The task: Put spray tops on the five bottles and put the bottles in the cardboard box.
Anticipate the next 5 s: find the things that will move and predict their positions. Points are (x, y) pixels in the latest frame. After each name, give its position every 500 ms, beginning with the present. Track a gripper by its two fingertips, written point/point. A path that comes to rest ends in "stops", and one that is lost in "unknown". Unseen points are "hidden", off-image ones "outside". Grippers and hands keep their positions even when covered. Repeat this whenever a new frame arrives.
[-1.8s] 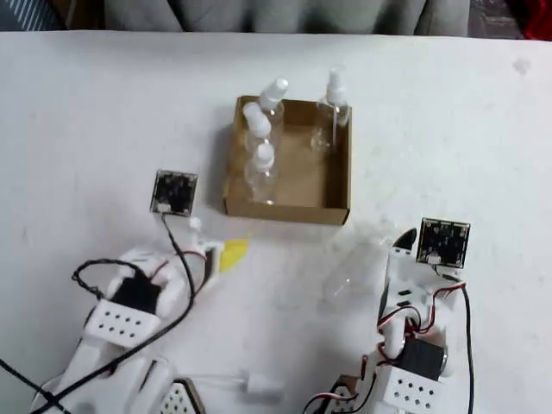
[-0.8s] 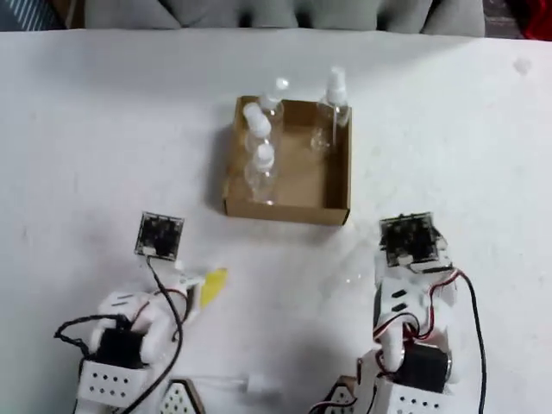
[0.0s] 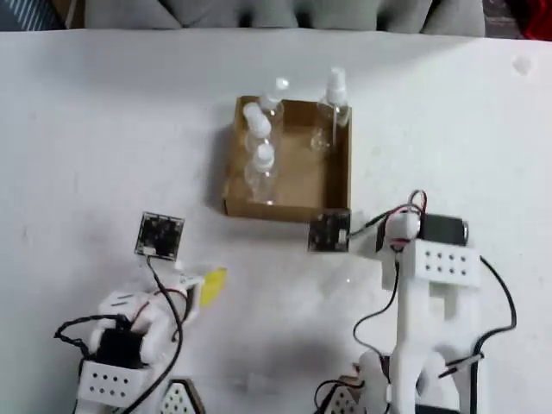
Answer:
clear plastic bottle: (354, 264) (354, 264) (354, 264) (367, 260) (434, 248) hidden hidden hidden hidden hidden hidden
right gripper: (379, 263)/(379, 226) (366, 273)/(352, 233) (367, 271)/(348, 244) (373, 270)/(359, 247) (424, 260)/(446, 240) (480, 278)/(510, 267) (461, 276)/(492, 262) (487, 276)/(513, 257) (500, 292)/(523, 269) (498, 278)/(525, 262) (496, 275)/(526, 266)

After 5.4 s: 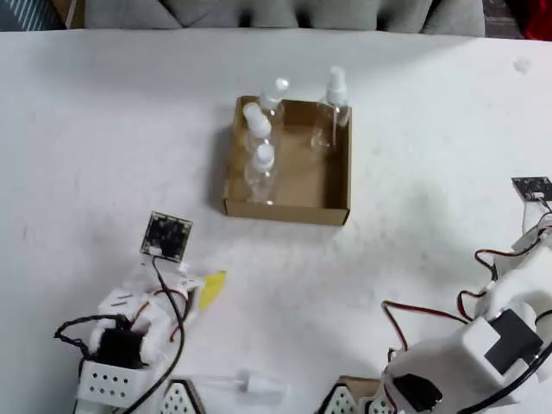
white spray top: (254, 384) (254, 384) (254, 384) (254, 384) (254, 384) (254, 384) (254, 384) (254, 384) (262, 366) (272, 344) (276, 281)
left gripper: (226, 271)/(219, 270) (226, 271)/(219, 270) (226, 271)/(219, 270) (217, 288)/(203, 276) (223, 350)/(216, 323) (244, 395)/(242, 361) (252, 405)/(249, 371) (252, 400)/(250, 374) (259, 377)/(256, 359) (267, 352)/(264, 340) (289, 284)/(277, 278)
right gripper: (496, 275)/(527, 268) (492, 276)/(523, 267) (498, 277)/(528, 267) (514, 283)/(542, 272) (517, 283)/(545, 271) (533, 277)/(550, 264) outside outside outside outside outside

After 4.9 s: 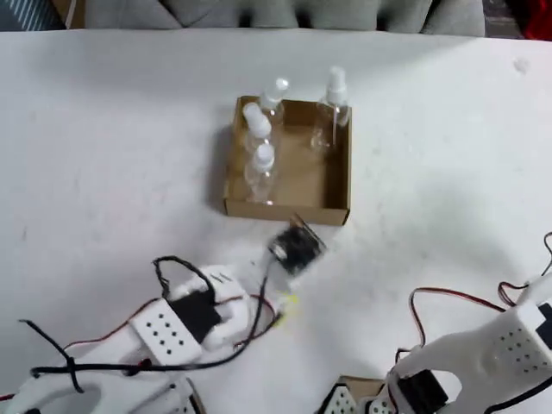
clear plastic bottle: hidden hidden hidden (354, 229) (290, 234) (262, 245) (258, 260) (254, 258) (253, 258) (253, 257) (256, 254)
white spray top: (281, 294) (254, 227) (205, 187) (154, 161) (124, 147) (111, 140) (110, 140) (122, 145) (138, 149) (165, 158) (194, 170)
left gripper: (294, 298)/(283, 291) (267, 229)/(254, 225) (218, 185)/(204, 186) (154, 145)/(145, 158) (125, 131)/(117, 147) (113, 126)/(105, 144) (114, 126)/(104, 145) (127, 130)/(117, 148) (143, 135)/(132, 153) (171, 146)/(158, 161) (201, 158)/(185, 170)
right gripper: outside (511, 269)/(540, 252) (443, 266)/(474, 248) (331, 236)/(365, 217) (269, 239)/(301, 216) (241, 249)/(272, 225) (235, 265)/(266, 240) (228, 265)/(266, 234) (227, 265)/(267, 233) (228, 264)/(267, 232) (231, 262)/(270, 230)

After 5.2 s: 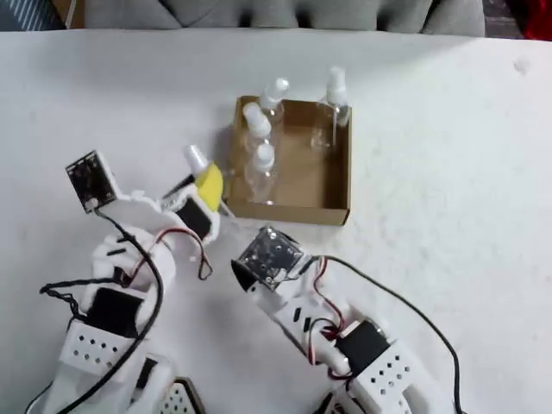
clear plastic bottle: (257, 253) (255, 256) (253, 259) (253, 260) (252, 259) (252, 258) (253, 252) (256, 243) (259, 244) (260, 246) (269, 239)
white spray top: (205, 174) (166, 165) (128, 156) (123, 156) (131, 160) (139, 163) (162, 168) (201, 179) (233, 193) (242, 211) (254, 207)
left gripper: (213, 162)/(196, 174) (173, 151)/(156, 167) (133, 141)/(116, 160) (129, 141)/(112, 160) (139, 145)/(120, 163) (147, 148)/(127, 165) (170, 157)/(149, 169) (211, 173)/(187, 179) (245, 189)/(221, 193) (271, 203)/(228, 204) (268, 200)/(222, 200)
right gripper: (232, 260)/(271, 229) (230, 264)/(269, 232) (228, 268)/(267, 235) (227, 269)/(266, 236) (226, 268)/(263, 236) (225, 267)/(260, 236) (228, 260)/(262, 230) (232, 251)/(266, 222) (233, 250)/(268, 221) (234, 252)/(269, 221) (245, 243)/(281, 215)

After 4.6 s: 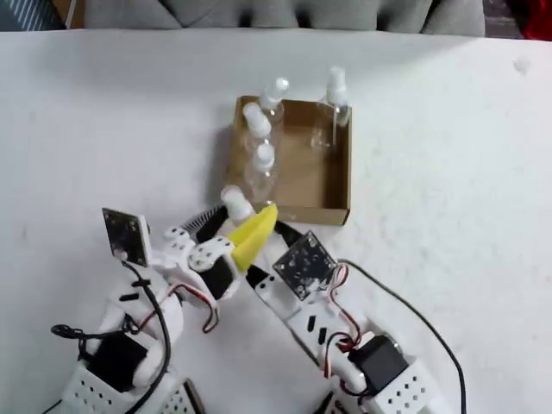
clear plastic bottle: (260, 246) (271, 237) (284, 225) (302, 207) (300, 203) (297, 198) (297, 200) (297, 211) (295, 216) (316, 183) (325, 168)
white spray top: (243, 214) (256, 205) (272, 194) (295, 176) (299, 168) (304, 160) (306, 159) (308, 174) (317, 196) (336, 159) (341, 141)
left gripper: (276, 204)/(228, 205) (265, 199)/(220, 199) (257, 195)/(214, 193) (260, 199)/(220, 197) (278, 221)/(249, 218) (296, 244)/(279, 238) (307, 258)/(297, 251) (307, 260)/(297, 252) (305, 261)/(295, 253) (302, 254)/(296, 247) (282, 242)/(275, 235)
right gripper: (235, 252)/(269, 221) (248, 240)/(284, 213) (262, 227)/(302, 205) (280, 210)/(325, 197) (277, 201)/(322, 192) (274, 192)/(319, 186) (273, 191)/(318, 186) (274, 203)/(320, 196) (276, 209)/(326, 198) (301, 169)/(346, 165) (309, 150)/(351, 148)

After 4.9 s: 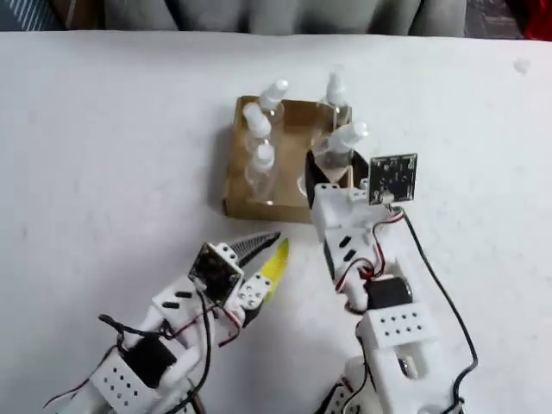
white spray top: (342, 141) (336, 140) (343, 140) (337, 138) (334, 139) (335, 143) (334, 143) (334, 141) (331, 141) stops
left gripper: (287, 239)/(280, 233) (262, 252)/(256, 242) (185, 231)/(179, 231) stops

